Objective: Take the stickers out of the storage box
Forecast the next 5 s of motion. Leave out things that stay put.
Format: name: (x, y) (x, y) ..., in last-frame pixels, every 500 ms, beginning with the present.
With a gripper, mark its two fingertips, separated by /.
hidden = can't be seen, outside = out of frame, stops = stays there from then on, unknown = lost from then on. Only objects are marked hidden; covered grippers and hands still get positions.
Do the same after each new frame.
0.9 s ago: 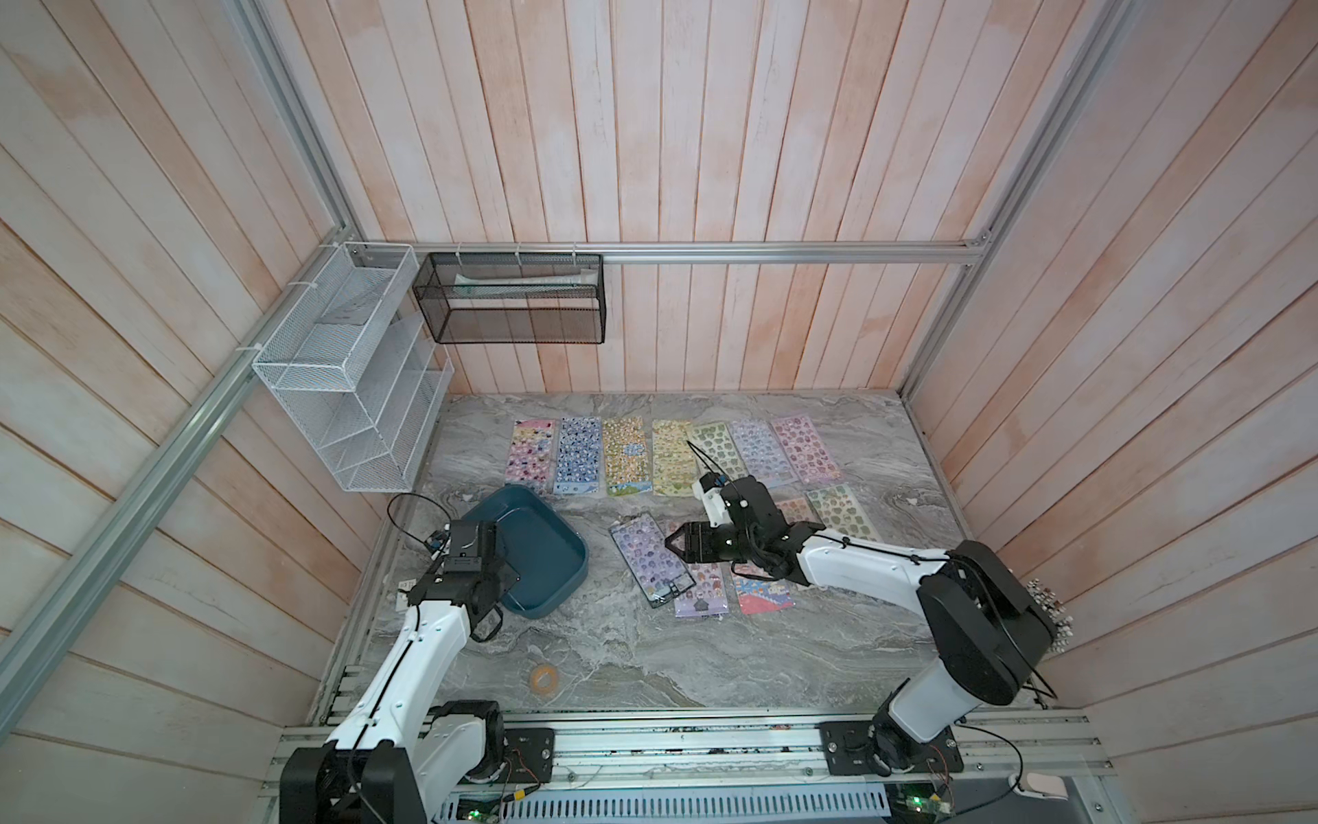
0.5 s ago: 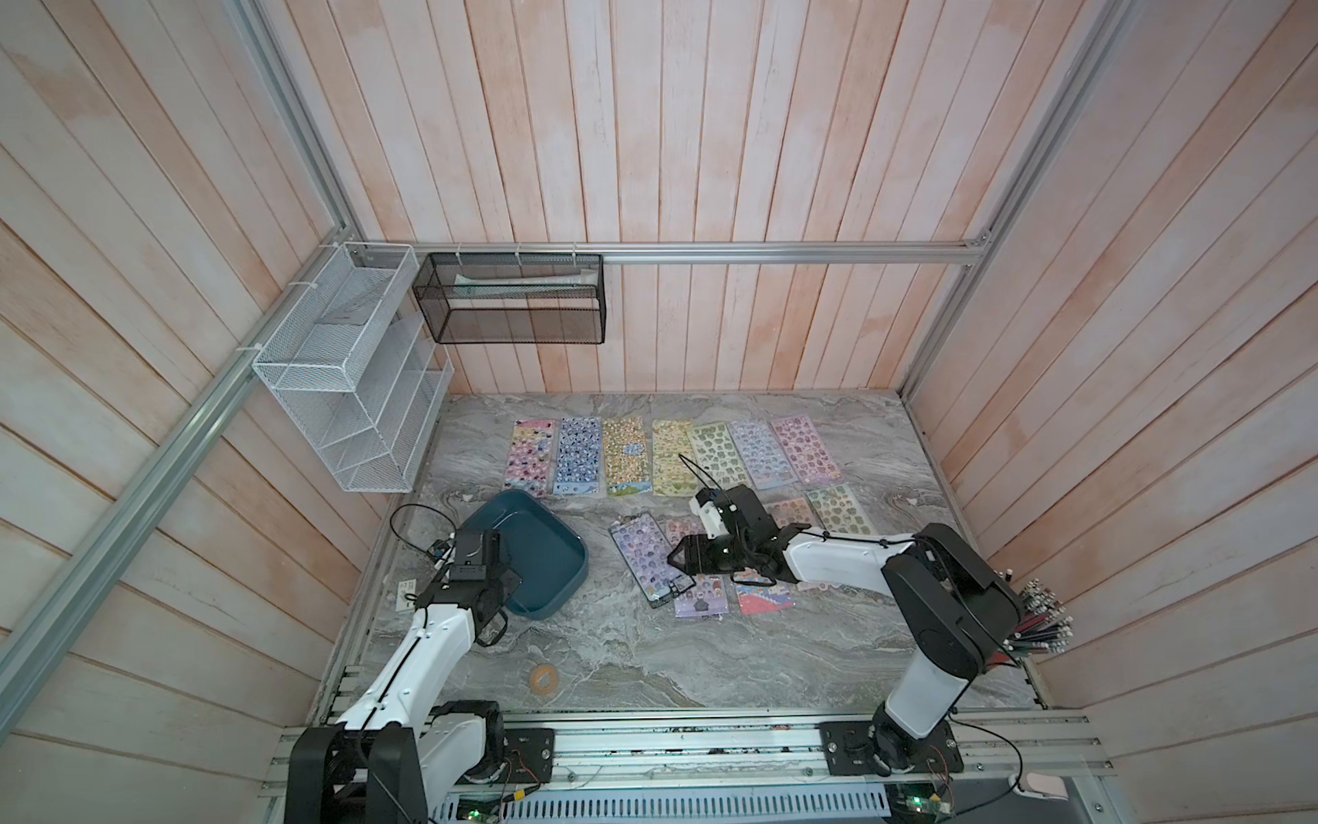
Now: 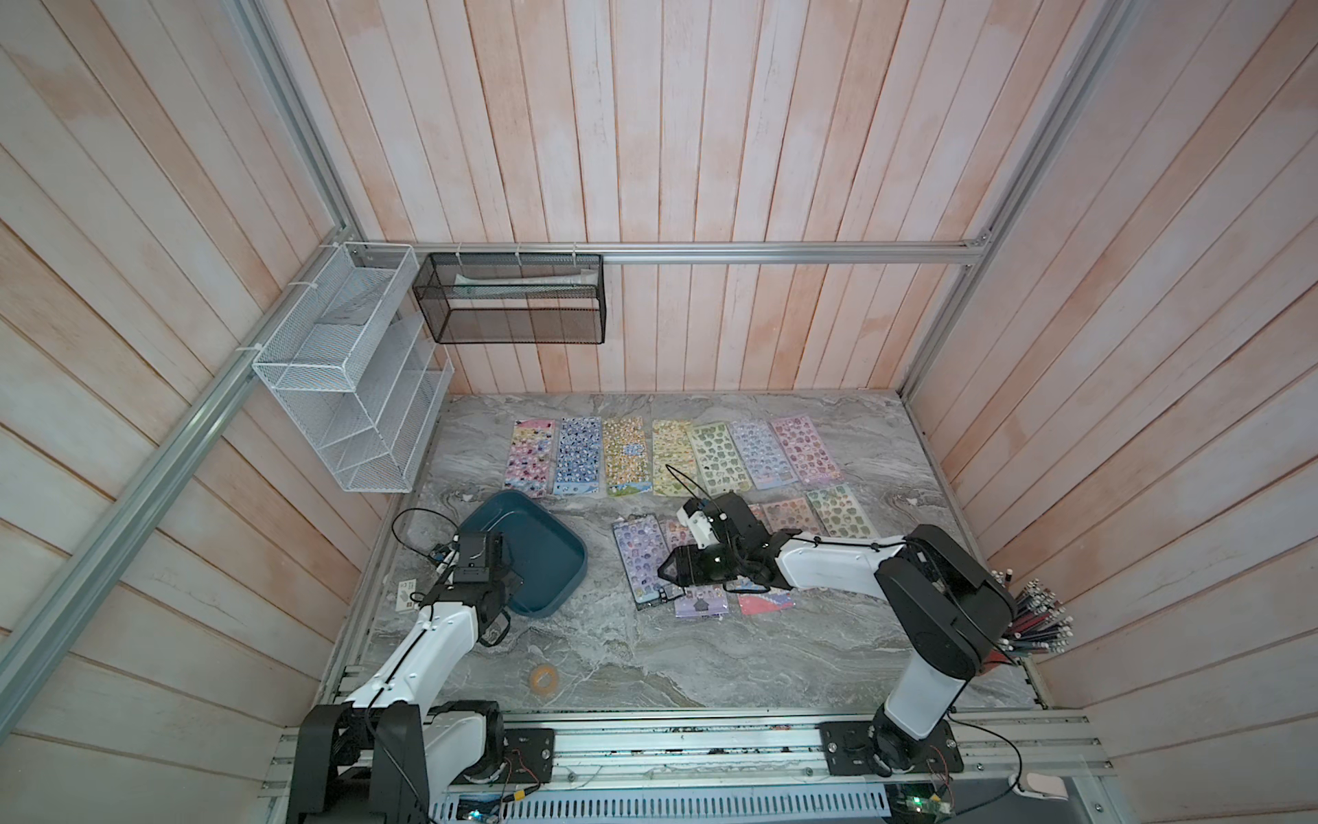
robot's left gripper: (497, 589)/(498, 587) (497, 589)/(498, 587) (496, 589)/(498, 587) (497, 584)/(498, 582) (494, 584)/(511, 563) (464, 548)/(503, 511) (451, 514)/(504, 497) (476, 495)/(526, 488) stops
robot's right gripper: (659, 573)/(680, 572) (654, 579)/(674, 577) (647, 583)/(667, 581) (647, 570)/(671, 568) (674, 531)/(700, 528) (764, 486)/(801, 492) (840, 495)/(893, 507) (873, 511)/(926, 531) (873, 499)/(924, 519) (851, 493)/(902, 503) (848, 495)/(899, 503)

